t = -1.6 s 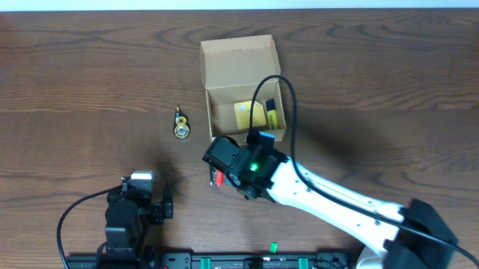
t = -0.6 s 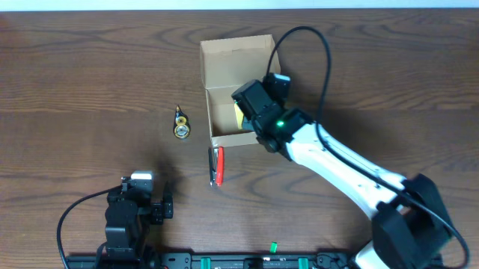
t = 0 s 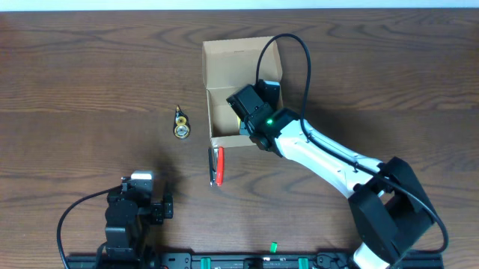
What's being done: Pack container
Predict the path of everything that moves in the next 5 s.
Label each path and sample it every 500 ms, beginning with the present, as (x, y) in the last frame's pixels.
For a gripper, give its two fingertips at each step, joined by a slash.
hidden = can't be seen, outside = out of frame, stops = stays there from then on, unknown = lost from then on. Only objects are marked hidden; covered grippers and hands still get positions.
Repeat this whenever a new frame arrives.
robot's right gripper: (252, 116)/(268, 118) (239, 93)/(257, 94) (210, 120)/(250, 114) (209, 146)/(248, 135) (232, 159)/(271, 139) (313, 187)/(357, 172) (334, 194)/(381, 181) (332, 174)/(376, 167) (338, 178)/(379, 173) (333, 185)/(371, 179) (331, 188)/(369, 180)

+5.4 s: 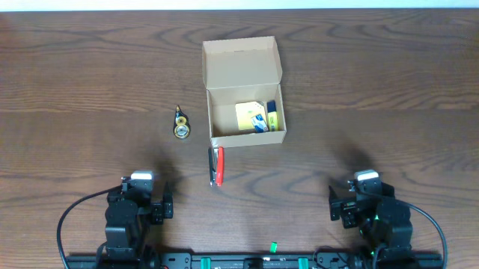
robot's left gripper: (130, 182)/(167, 184) (130, 183)/(167, 184) (123, 188)/(161, 186) (121, 152)/(160, 148) (141, 139)/(176, 136) (143, 136)/(178, 130) (145, 126)/(178, 118) (149, 128)/(182, 121) (156, 125)/(187, 118) stops

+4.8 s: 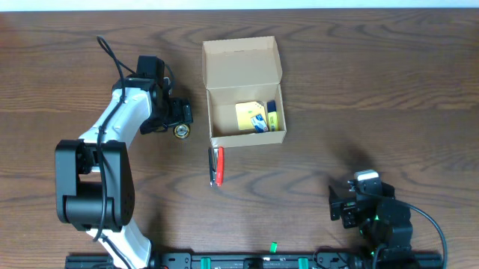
black and yellow correction tape: (181, 124) (181, 124) (181, 124) (181, 124) (180, 124) (179, 122) (177, 119) (175, 112) (174, 84) (183, 63) (216, 77)
robot's left gripper: (159, 126)/(189, 119) (160, 128)/(191, 123) (162, 131)/(192, 125) (162, 130)/(192, 127) (164, 129)/(190, 128) (170, 130)/(183, 130) (170, 131)/(183, 131) (170, 117)/(183, 116) (168, 86)/(182, 86) (178, 65)/(193, 65) (218, 81)/(233, 85)

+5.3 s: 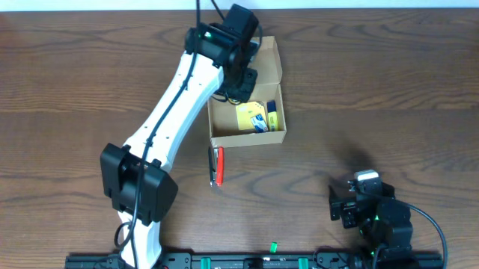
black and yellow correction tape: (237, 90) (240, 105) (235, 112) (229, 119) (224, 126) (224, 126) (224, 126) hidden (224, 126) stops
robot's left gripper: (232, 90)/(246, 95) (233, 105)/(247, 110) (232, 110)/(246, 115) (233, 115)/(249, 120) (229, 115)/(253, 121) (224, 93)/(259, 99) (205, 121)/(244, 125) (201, 162)/(239, 165) (206, 179)/(243, 182) (206, 176)/(241, 166) (202, 186)/(232, 168)

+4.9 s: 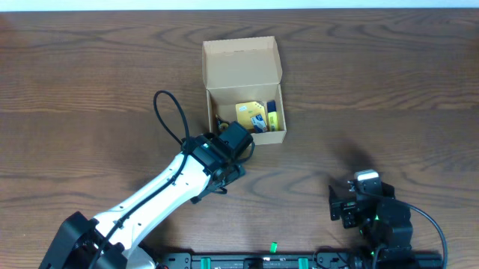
robot's left gripper: (200, 189)/(231, 172) (204, 184)/(234, 166) (200, 184)/(229, 167) (200, 182)/(230, 167) (200, 180)/(230, 166) (201, 181)/(232, 169) (207, 178)/(227, 171) (212, 179)/(216, 178) (206, 181)/(211, 180) (204, 158)/(209, 156) (220, 112)/(227, 112)

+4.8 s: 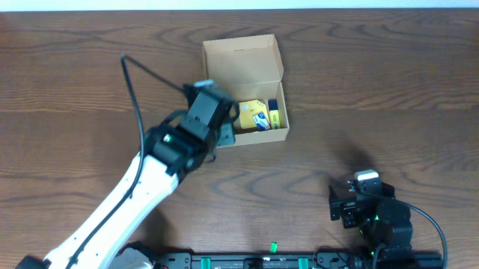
robot's left gripper: (216, 121)/(223, 120) (227, 113)/(234, 113) (231, 123)/(237, 123) (233, 124)/(238, 124) (231, 125)/(239, 126) (225, 123)/(246, 126) (229, 109)/(252, 112) (217, 83)/(247, 87) (196, 86)/(239, 90) (190, 101)/(233, 105) (154, 104)/(194, 95)
robot's right gripper: (331, 188)/(369, 179) (331, 188)/(369, 179) (331, 188)/(369, 179) (331, 188)/(369, 179) (331, 188)/(369, 179) (331, 188)/(369, 179) (331, 188)/(369, 179) (331, 188)/(369, 179) (331, 188)/(369, 179) (331, 187)/(369, 179) (318, 172)/(356, 157)

